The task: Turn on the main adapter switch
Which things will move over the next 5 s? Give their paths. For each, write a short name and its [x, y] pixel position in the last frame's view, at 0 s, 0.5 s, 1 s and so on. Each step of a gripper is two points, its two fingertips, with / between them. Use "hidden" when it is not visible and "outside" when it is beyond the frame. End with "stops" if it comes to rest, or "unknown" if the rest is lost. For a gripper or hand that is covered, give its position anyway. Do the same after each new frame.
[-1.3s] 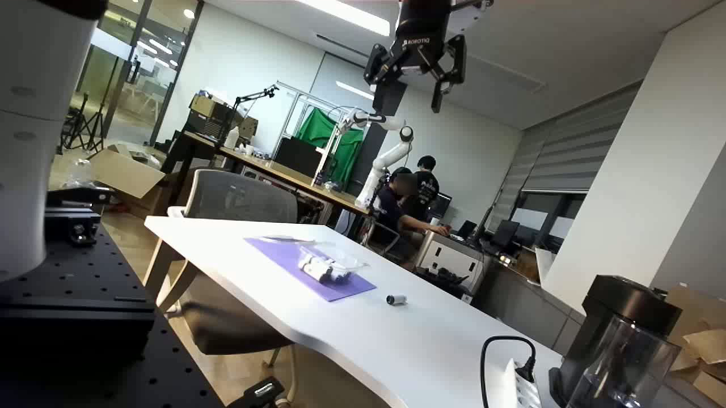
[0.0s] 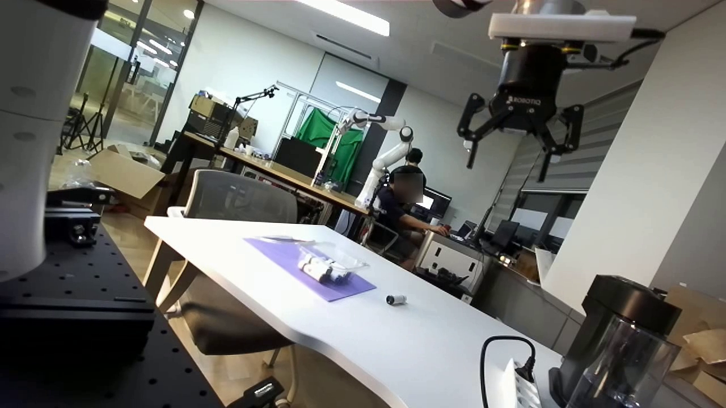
gripper: [539, 182]/[475, 170] [579, 245]/[515, 225] [587, 250]/[522, 229] [594, 281]/[531, 255] [577, 361]/[545, 342] [556, 390]/[556, 390] outside outside outside stops

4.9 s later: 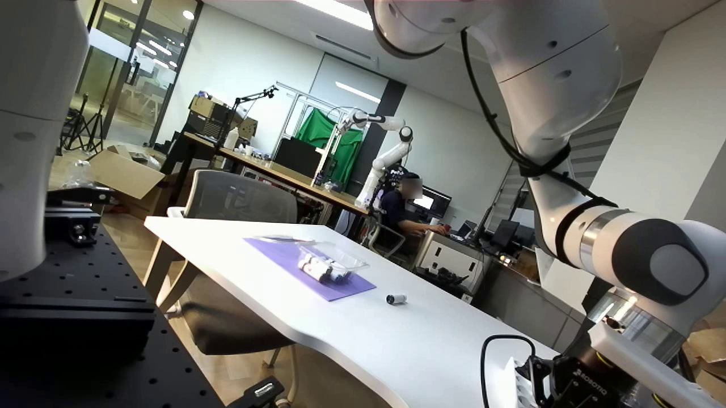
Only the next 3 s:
gripper: outside outside outside outside outside [556, 338]/[544, 334] [577, 305]/[531, 291]

